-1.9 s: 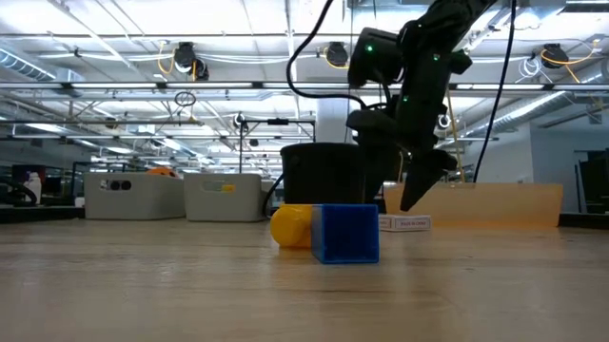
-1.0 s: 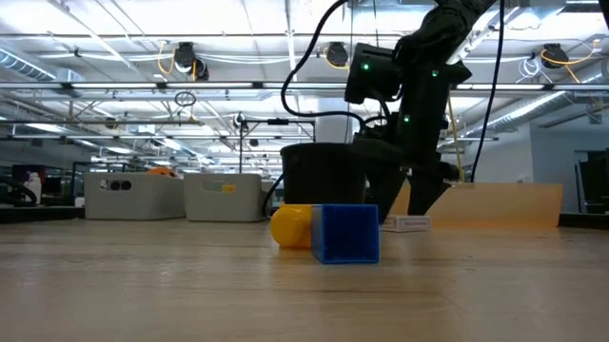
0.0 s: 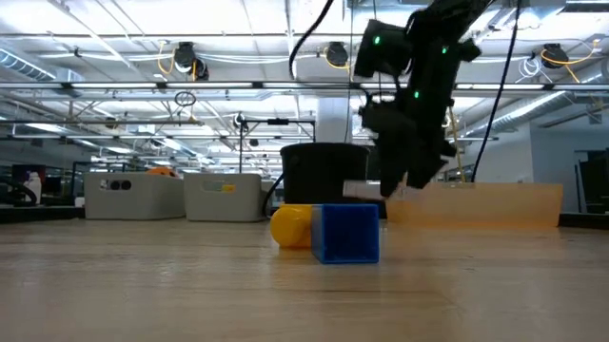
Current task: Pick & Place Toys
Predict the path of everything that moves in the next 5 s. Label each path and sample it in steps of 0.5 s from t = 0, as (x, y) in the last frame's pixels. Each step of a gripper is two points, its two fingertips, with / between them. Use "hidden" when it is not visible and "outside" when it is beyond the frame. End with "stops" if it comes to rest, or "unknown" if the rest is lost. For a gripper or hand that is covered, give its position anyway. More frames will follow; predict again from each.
small white card box: (375, 190) (377, 97) (428, 111) (436, 140) (442, 176) (442, 194) (446, 197) (447, 198) (454, 196) (458, 195) (460, 196)
robot's right gripper: (388, 202)/(410, 204) (375, 96)/(390, 117) (438, 112)/(442, 119) (447, 138)/(443, 141) (455, 172)/(447, 173) (458, 190)/(447, 188) (462, 197)/(449, 194) (462, 196)/(448, 193) (470, 192)/(454, 190) (468, 186)/(452, 182) (469, 186)/(454, 182)

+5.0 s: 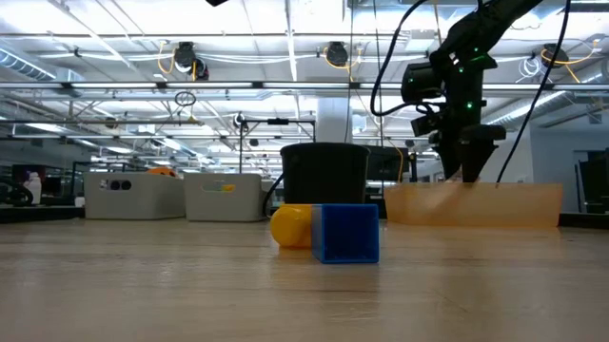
small white card box: (460, 196) (464, 212) (465, 212) (466, 213) (470, 216) stops
robot's right gripper: (469, 186)/(454, 182) (472, 186)/(455, 181) (449, 185)/(442, 176) (448, 193)/(444, 186) (448, 195)/(443, 189) (464, 206)/(457, 200) (424, 157)/(423, 150) (381, 55)/(384, 72) outside outside outside

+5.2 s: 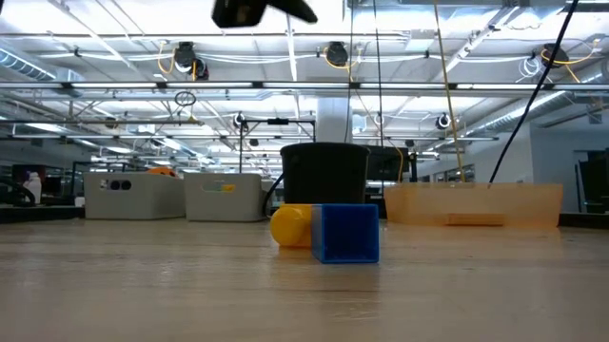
yellow plastic toy: (294, 226) (294, 226) (294, 226) (294, 226) (294, 226) (290, 225) (289, 210) (285, 78) hidden hidden hidden
robot's left gripper: (315, 11)/outside (306, 94)/(314, 70) (289, 120)/(284, 100) (324, 136)/(319, 114) (333, 178)/(328, 154) (302, 219)/(292, 193) (283, 216)/(279, 204) (287, 104)/(287, 102) outside outside outside
robot's right gripper: outside (496, 35)/(460, 100) (494, 56)/(470, 119) (570, 107)/(535, 167) (588, 100)/(551, 163) (587, 96)/(550, 160) (574, 97)/(542, 159) (573, 96)/(541, 158) (462, 25)/(448, 97) outside outside

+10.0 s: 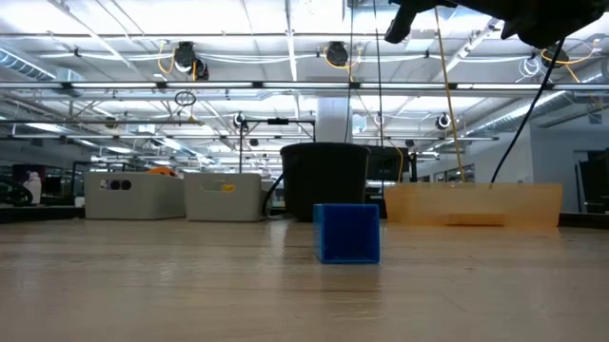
yellow plastic toy: hidden hidden hidden hidden hidden hidden (267, 57) (242, 135) (243, 156) (245, 173) hidden
robot's left gripper: outside outside outside outside outside outside (273, 47)/(276, 40) (241, 129)/(244, 126) (240, 162)/(244, 159) (237, 172)/(243, 170) (228, 170)/(236, 167)

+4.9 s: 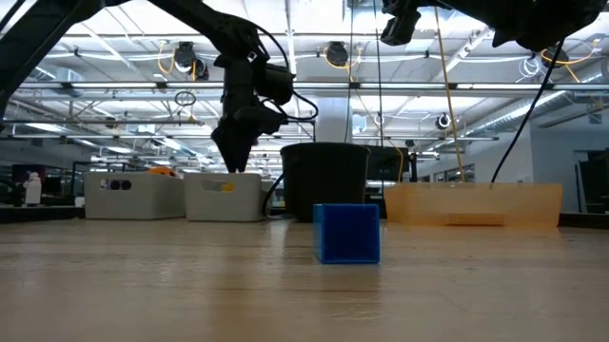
robot's left gripper: (232, 173)/(241, 169) (236, 115)/(243, 105) (234, 18)/outside outside outside outside outside outside outside (367, 16)/outside (381, 164)/(439, 124)
robot's right gripper: outside outside outside outside outside outside outside outside outside/(478, 9) outside outside

